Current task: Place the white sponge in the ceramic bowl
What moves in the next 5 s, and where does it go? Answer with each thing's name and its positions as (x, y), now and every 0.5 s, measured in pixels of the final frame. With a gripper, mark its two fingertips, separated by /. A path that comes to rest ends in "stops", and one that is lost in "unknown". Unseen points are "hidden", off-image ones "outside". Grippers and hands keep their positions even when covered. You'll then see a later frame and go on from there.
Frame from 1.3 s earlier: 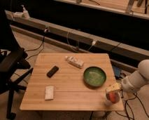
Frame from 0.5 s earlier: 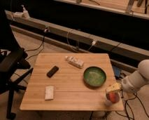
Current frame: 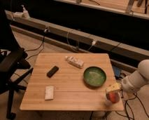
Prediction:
robot's right gripper: (124, 100)/(108, 94) (124, 100)/(108, 94) (121, 100)/(110, 96) (119, 100)/(110, 96) (124, 102)/(108, 97) (111, 88)/(95, 86) (93, 84)/(83, 84) (93, 83)/(83, 82) (84, 84)/(72, 84) (84, 82)/(67, 82) (74, 84)/(59, 83)

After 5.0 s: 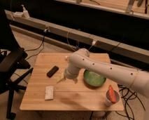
white sponge: (49, 93) (49, 93) (49, 93) (48, 93) (48, 93) (48, 93) (48, 94) (47, 94) (47, 94) (46, 94) (48, 93)
robot's right gripper: (74, 84)/(59, 83) (69, 87)/(60, 88) (64, 89)/(54, 90) (66, 88)/(50, 90) (60, 88)/(45, 89) (58, 90)/(49, 91) (61, 87)/(46, 88) (57, 91)/(41, 94) (54, 93)/(44, 94) (54, 92)/(45, 93) (54, 91)/(48, 92)

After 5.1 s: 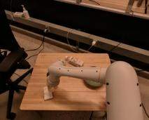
white sponge: (48, 93) (52, 90) (57, 88) (61, 85) (65, 82) (69, 80) (74, 77) (78, 74) (82, 71) (87, 69) (90, 67)
robot's right gripper: (53, 92)/(47, 92) (50, 92)/(49, 92) (48, 88)/(47, 88) (52, 79)/(51, 79) (64, 72)/(61, 71) (70, 72)/(65, 72) (75, 71)/(70, 70) (77, 71)/(73, 70) (80, 68)/(79, 68) (94, 68)/(91, 66) (96, 69)/(92, 67)

